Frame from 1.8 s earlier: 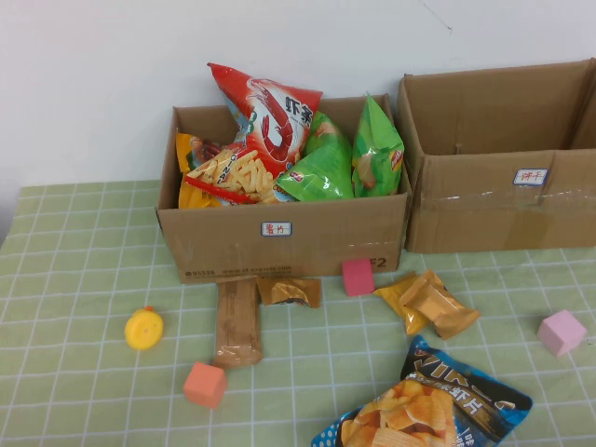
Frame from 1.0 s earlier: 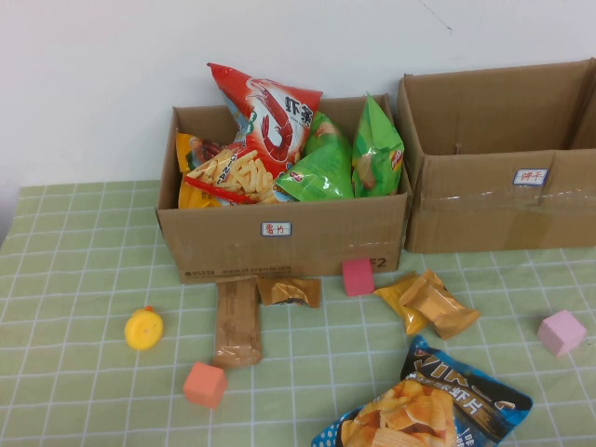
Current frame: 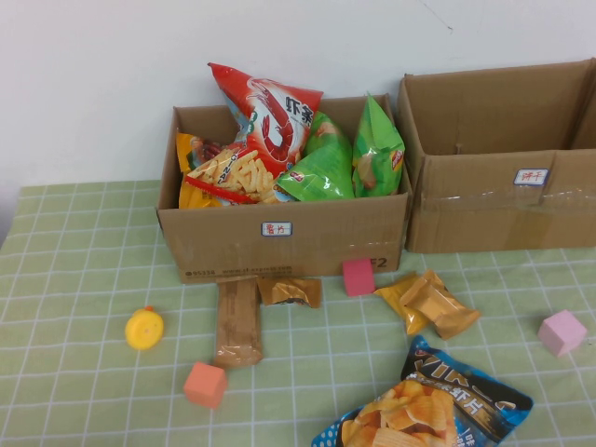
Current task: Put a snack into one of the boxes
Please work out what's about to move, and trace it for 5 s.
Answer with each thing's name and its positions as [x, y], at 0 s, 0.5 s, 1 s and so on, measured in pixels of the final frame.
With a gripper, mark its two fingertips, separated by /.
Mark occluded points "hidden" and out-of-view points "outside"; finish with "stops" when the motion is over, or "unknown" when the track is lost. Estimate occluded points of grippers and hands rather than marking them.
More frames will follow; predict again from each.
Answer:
gold snack packet: [439, 304] [439, 304] [439, 304] [439, 304] [439, 304] [438, 305] [440, 289] [473, 172] [499, 29] hidden hidden
robot's right gripper: outside outside outside [588, 280]/[588, 280] [483, 296]/[497, 285] [411, 318]/[456, 290] [427, 326]/[450, 313] [456, 185]/[486, 171] [480, 54]/[511, 48] [498, 87]/[538, 81] [488, 181]/[488, 181]

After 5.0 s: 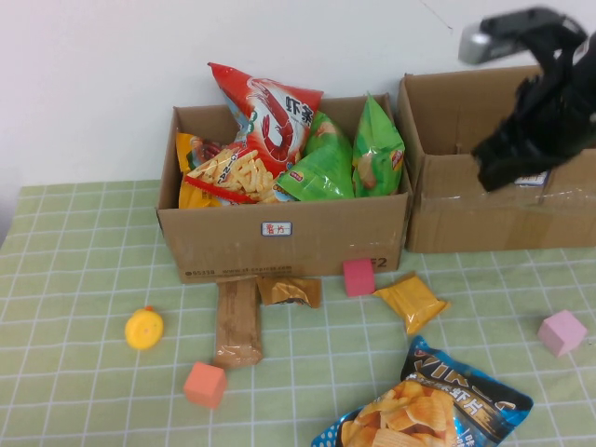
yellow snack packet: [412, 302] [412, 302] [412, 302] [413, 301] [428, 281] [473, 116] hidden hidden hidden hidden hidden
robot's right gripper: [488, 181]/[488, 181] [445, 279]/[445, 279] [387, 301]/[425, 275] [393, 320]/[431, 297] [419, 301]/[441, 288] [466, 94]/[497, 77] [482, 116]/[532, 102] [558, 92]/[563, 90] [551, 297]/[551, 297] outside outside

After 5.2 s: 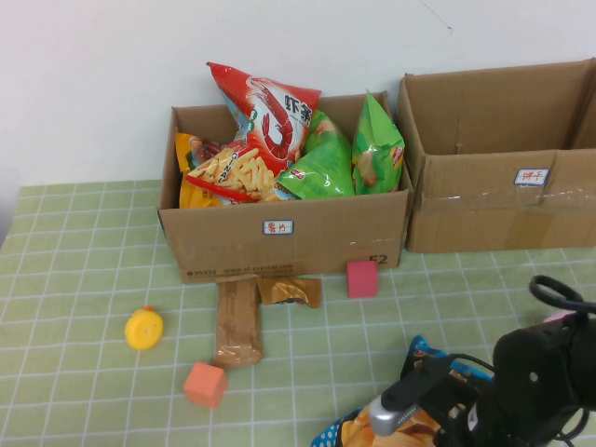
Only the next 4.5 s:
blue chip bag: [425, 413] [410, 422] [412, 360] stops
robot's right gripper: outside outside [400, 320]/[400, 320] [429, 238]/[429, 238] outside outside outside outside outside outside

